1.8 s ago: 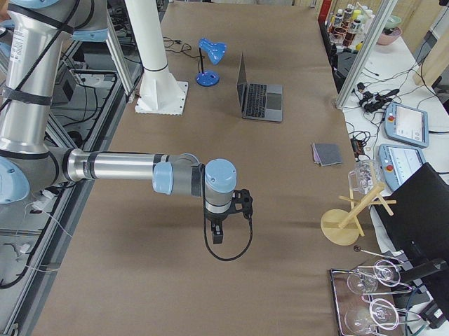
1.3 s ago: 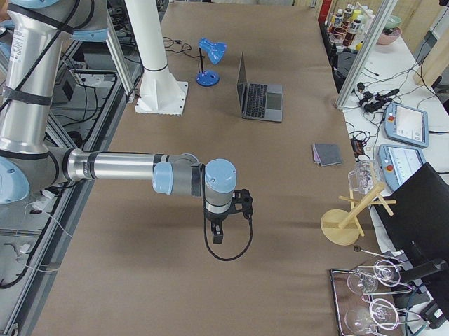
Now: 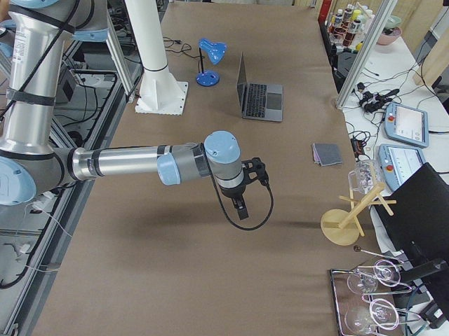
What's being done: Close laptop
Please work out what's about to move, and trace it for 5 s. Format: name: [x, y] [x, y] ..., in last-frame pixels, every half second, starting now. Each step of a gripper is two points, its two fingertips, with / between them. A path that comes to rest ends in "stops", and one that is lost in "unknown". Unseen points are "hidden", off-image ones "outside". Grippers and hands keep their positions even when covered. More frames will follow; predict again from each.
robot's left gripper: outside outside outside [260, 10]/[254, 12] [250, 26]/[245, 26] [243, 36]/[238, 35] [235, 45]/[235, 45] [231, 54]/[231, 54] [233, 62]/[233, 62] stops
robot's right gripper: [234, 193]/[243, 214] [236, 184]/[244, 206] [234, 166]/[240, 187] [235, 150]/[238, 170] [230, 131]/[230, 148] [216, 121]/[216, 127] [209, 113]/[209, 113] [215, 95]/[215, 95] [219, 91]/[219, 91] [225, 90]/[225, 90] [232, 90]/[232, 90]

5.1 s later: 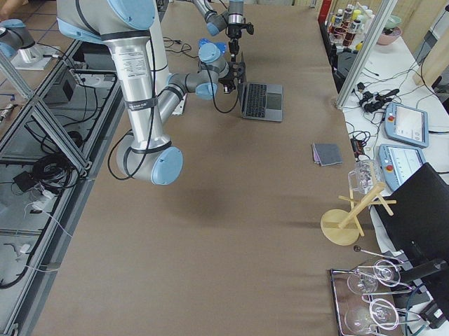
robot's left gripper: [234, 63]/[234, 63] [238, 61]/[238, 61] [249, 58]/[249, 58] [258, 59]/[258, 59] [268, 63]/[268, 63] [276, 69]/[276, 69] [278, 78]/[278, 78] [277, 84]/[277, 84] [279, 73]/[279, 73] [278, 42]/[277, 43] [279, 8]/[275, 11]
robot's right gripper: [234, 88]/[234, 88] [239, 89]/[239, 89] [243, 92]/[243, 92] [249, 93]/[249, 93] [259, 95]/[259, 95] [270, 99]/[270, 99] [273, 103]/[273, 103] [273, 107]/[273, 107] [275, 101]/[275, 101] [274, 107]/[273, 112] [265, 131]/[265, 147]

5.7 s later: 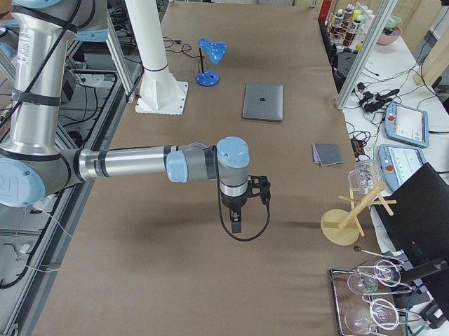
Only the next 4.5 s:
robot's right gripper: [235, 206]/[237, 229] [216, 223]/[215, 247] [216, 221]/[215, 245] [215, 219]/[214, 244] [214, 217]/[214, 241] stops

